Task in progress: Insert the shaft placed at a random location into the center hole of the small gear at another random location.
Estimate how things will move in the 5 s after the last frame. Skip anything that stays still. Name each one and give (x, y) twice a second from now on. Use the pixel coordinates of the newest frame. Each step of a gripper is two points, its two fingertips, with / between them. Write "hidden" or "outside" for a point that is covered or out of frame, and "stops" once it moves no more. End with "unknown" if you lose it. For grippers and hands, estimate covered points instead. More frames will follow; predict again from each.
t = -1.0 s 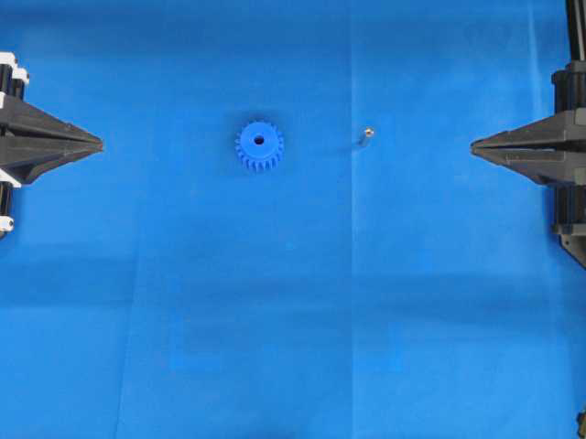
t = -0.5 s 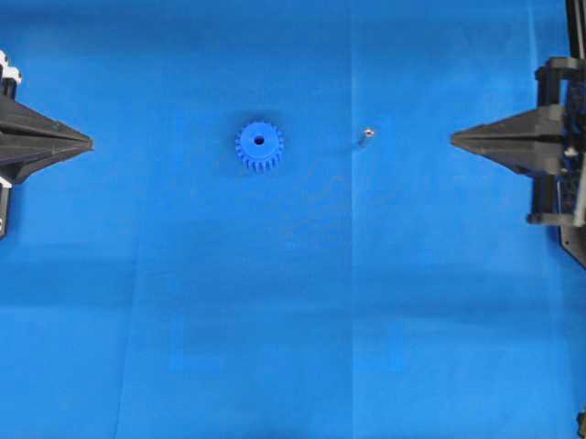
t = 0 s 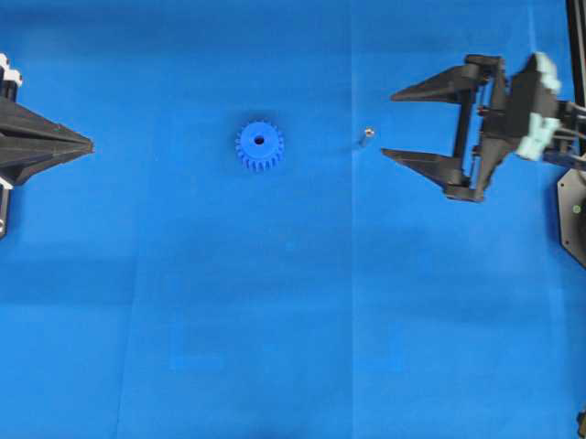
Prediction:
small metal shaft: (367, 136) (367, 136) (367, 136) (368, 132) (363, 127) (335, 127) (306, 126) (273, 124) (258, 126) (256, 130) (257, 134)
robot's right gripper: (381, 150)/(393, 91) (357, 144)/(373, 99) (356, 143)/(369, 109) (361, 132)/(362, 127) (364, 119)/(366, 114) (362, 115)/(364, 110) (310, 121)/(312, 115) (254, 121)/(256, 115) (244, 121)/(246, 115) (244, 129)/(246, 123) (245, 131)/(246, 125)

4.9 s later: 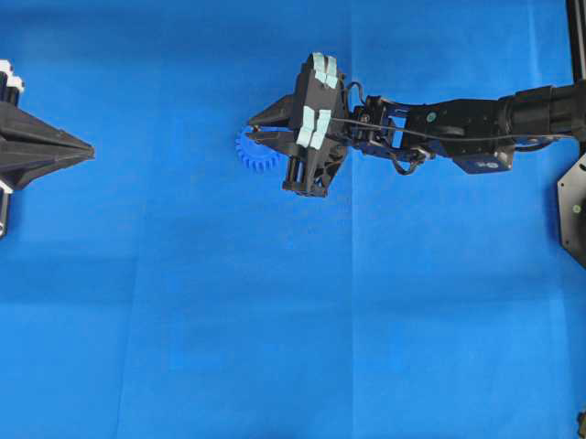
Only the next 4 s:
robot's right gripper: (244, 130)/(246, 124) (246, 135)/(248, 129) (248, 135)/(249, 129) (248, 136)/(249, 130) (246, 143)/(252, 123) (241, 146)/(255, 100) (252, 126)/(266, 75) (288, 132)/(302, 80) (353, 139)/(366, 86)

